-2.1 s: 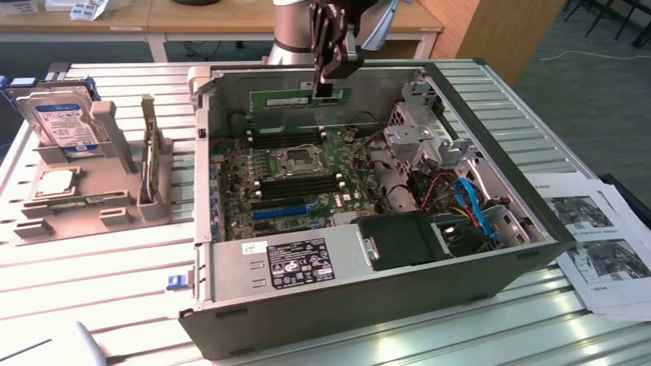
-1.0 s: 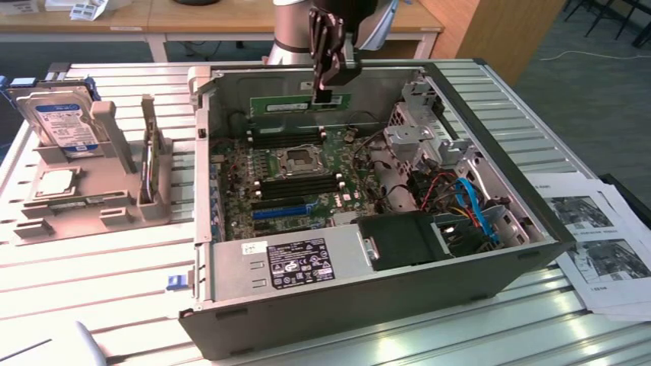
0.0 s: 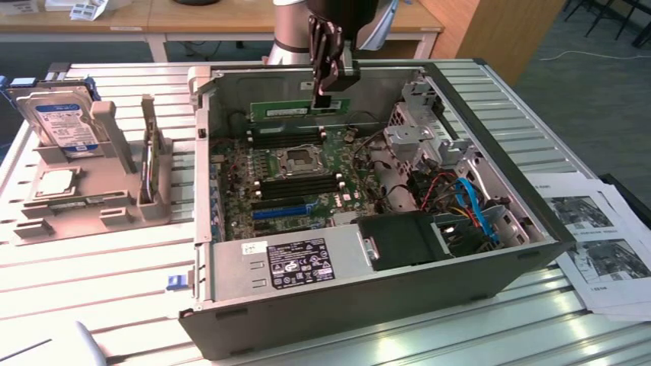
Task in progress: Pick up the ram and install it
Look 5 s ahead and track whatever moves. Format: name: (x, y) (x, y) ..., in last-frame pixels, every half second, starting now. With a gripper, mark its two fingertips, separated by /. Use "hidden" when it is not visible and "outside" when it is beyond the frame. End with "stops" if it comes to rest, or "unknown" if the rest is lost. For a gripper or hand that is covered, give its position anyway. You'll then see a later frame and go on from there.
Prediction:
green RAM stick: (300, 111) (300, 113) (300, 115) (299, 117) (299, 119) (299, 119) (299, 120) (299, 121) (298, 125) (298, 129) (297, 132)
gripper: (344, 111)/(345, 112) (344, 114)/(344, 115) (344, 116)/(344, 117) (343, 118)/(343, 119) (343, 121)/(343, 122) (343, 121)/(343, 122) (343, 121)/(343, 122) (343, 121)/(343, 122) (342, 125)/(342, 126) (341, 129)/(341, 130) (340, 133)/(341, 134)

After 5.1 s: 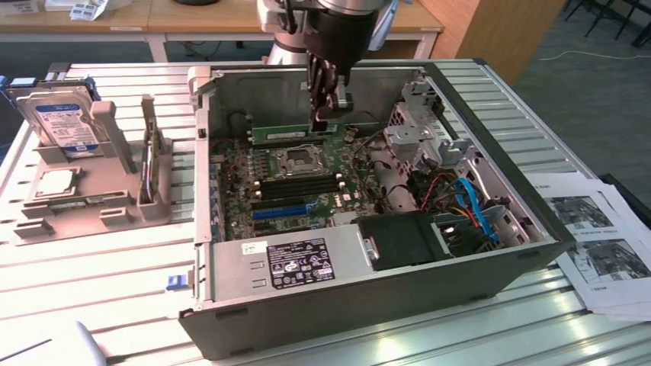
green RAM stick: (297, 133) (297, 138) (296, 142) (296, 147) (296, 151) (295, 155) (295, 159) (295, 163) (296, 166) (296, 170) (295, 173)
gripper: (340, 134)/(340, 135) (339, 138)/(340, 139) (339, 142)/(339, 143) (338, 147)/(338, 148) (337, 151)/(337, 152) (336, 156)/(337, 157) (336, 159)/(336, 160) (335, 163)/(335, 164) (334, 166)/(335, 167) (334, 170)/(334, 171) (333, 173)/(333, 174)

